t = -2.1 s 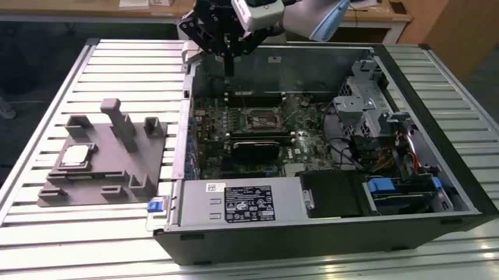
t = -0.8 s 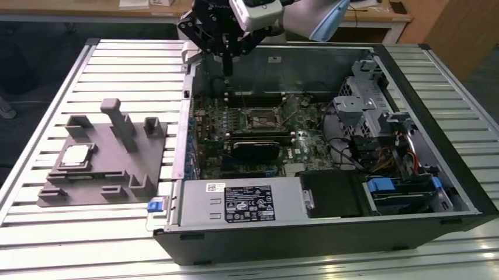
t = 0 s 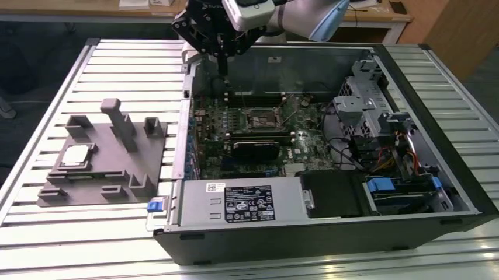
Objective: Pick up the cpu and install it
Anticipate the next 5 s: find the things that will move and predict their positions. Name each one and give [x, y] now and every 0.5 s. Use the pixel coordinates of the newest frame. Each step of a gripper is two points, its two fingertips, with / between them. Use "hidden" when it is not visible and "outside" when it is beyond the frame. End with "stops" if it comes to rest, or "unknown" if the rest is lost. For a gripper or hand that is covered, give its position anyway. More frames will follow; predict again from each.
gripper: [225, 82]/[225, 82] [221, 82]/[221, 82] [216, 82]/[216, 82] [210, 82]/[210, 82] [206, 82]/[205, 82] [201, 82]/[201, 82] [197, 82]/[197, 82] [193, 82]/[193, 82] [188, 82]/[187, 82] [183, 82]/[183, 82] [179, 83]/[178, 83]

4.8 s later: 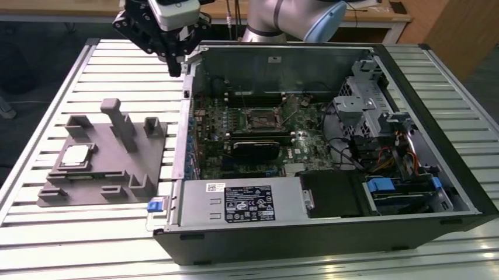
gripper: [181, 83]/[180, 83] [176, 83]/[176, 83] [172, 83]/[171, 83] [167, 83]/[166, 83] [162, 83]/[162, 83] [157, 83]/[157, 83] [153, 83]/[152, 83] [148, 84]/[147, 84] [142, 84]/[142, 84] [137, 85]/[137, 85] [132, 85]/[131, 85]

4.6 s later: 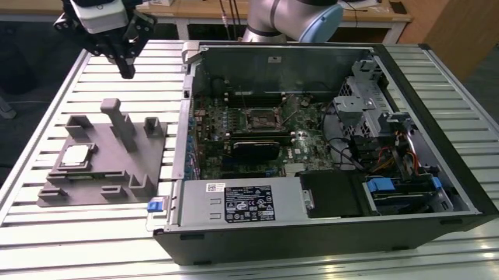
gripper: [136, 85]/[136, 85] [131, 85]/[130, 85] [125, 86]/[125, 86] [121, 87]/[120, 87] [117, 89]/[116, 89] [113, 91]/[113, 91] [109, 92]/[109, 92] [106, 92]/[106, 92] [103, 93]/[102, 93] [100, 94]/[99, 94] [97, 95]/[97, 95]

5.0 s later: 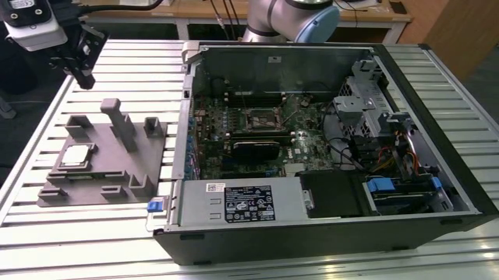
gripper: [97, 95]/[97, 95] [94, 96]/[94, 96] [91, 97]/[91, 97] [90, 99]/[90, 99] [90, 101]/[89, 101] [90, 104]/[90, 104] [90, 107]/[90, 107] [90, 110]/[90, 110] [89, 112]/[89, 112] [89, 114]/[89, 114] [89, 116]/[88, 116]

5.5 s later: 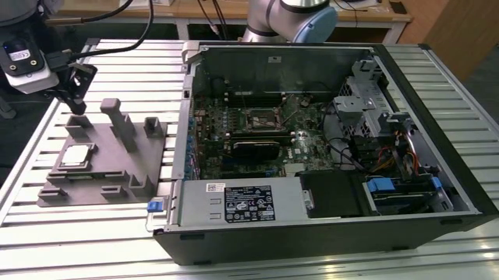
gripper: [89, 118]/[88, 118] [88, 120]/[88, 120] [88, 122]/[88, 122] [88, 123]/[87, 123] [85, 124]/[84, 124] [84, 124]/[84, 124] [83, 124]/[83, 124] [82, 124]/[82, 124] [81, 124]/[80, 124] stops

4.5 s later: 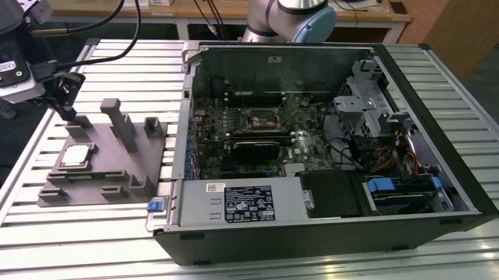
gripper: [79, 124]/[78, 124] [77, 125]/[77, 125] [76, 126]/[76, 126] [75, 127]/[75, 127] [73, 128]/[73, 128] [72, 128]/[72, 128] [71, 129]/[70, 129] [69, 130]/[68, 130] [67, 131]/[67, 131] stops

